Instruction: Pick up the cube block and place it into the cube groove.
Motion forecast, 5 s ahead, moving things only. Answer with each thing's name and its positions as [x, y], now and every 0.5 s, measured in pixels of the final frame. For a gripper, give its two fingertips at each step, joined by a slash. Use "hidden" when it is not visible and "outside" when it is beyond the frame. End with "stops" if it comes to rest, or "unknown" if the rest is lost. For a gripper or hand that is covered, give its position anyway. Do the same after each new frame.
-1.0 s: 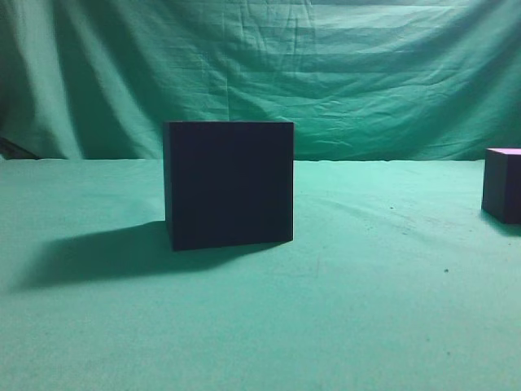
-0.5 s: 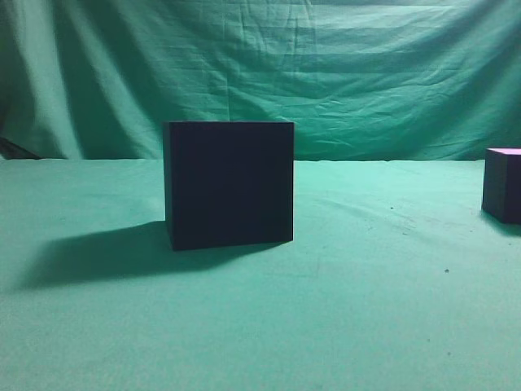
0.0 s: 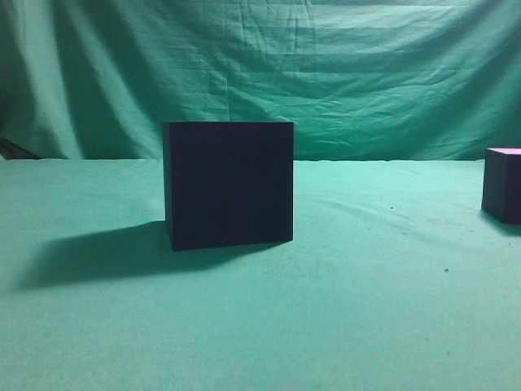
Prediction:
small purple cube: [506, 185] [506, 185] [506, 185] [506, 185] [506, 185] [506, 184] [491, 141] [318, 22] [224, 53] [232, 71] [235, 113]
robot gripper: outside outside outside outside [493, 123]/[519, 126] [480, 184]/[519, 186] [473, 143]/[510, 147] [269, 13]/[371, 24] [173, 45]/[275, 55] [183, 68]/[278, 77] [190, 112]/[278, 118]

